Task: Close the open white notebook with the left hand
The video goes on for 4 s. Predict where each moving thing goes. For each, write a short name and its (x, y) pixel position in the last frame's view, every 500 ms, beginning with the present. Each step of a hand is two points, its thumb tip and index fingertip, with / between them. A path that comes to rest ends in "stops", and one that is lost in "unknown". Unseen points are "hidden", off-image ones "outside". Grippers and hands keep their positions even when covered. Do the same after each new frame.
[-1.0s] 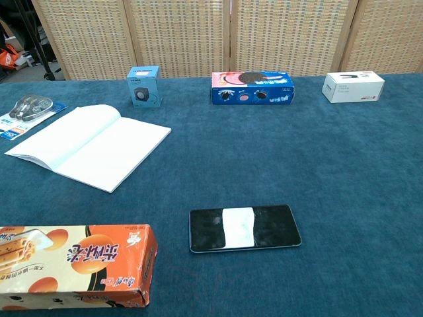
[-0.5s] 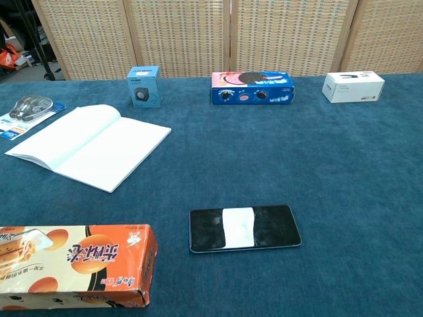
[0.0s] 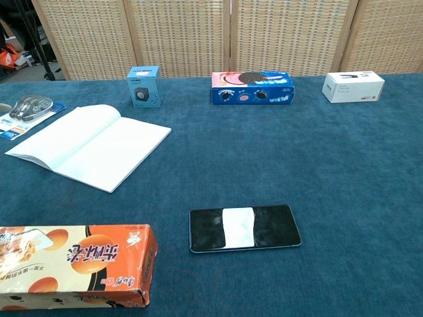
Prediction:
white notebook with yellow spine: (89, 145) (89, 145) (89, 145) (89, 145) (93, 143) (91, 133) (108, 125) (131, 135) (139, 144)
left robot hand: (0, 165)/(11, 108) (17, 168)/(33, 112) (28, 170)/(43, 118) (33, 164)/(46, 115) (38, 157)/(54, 115) (35, 138)/(54, 93) (57, 130)/(93, 91) (79, 137)/(121, 96) (77, 133)/(120, 85)

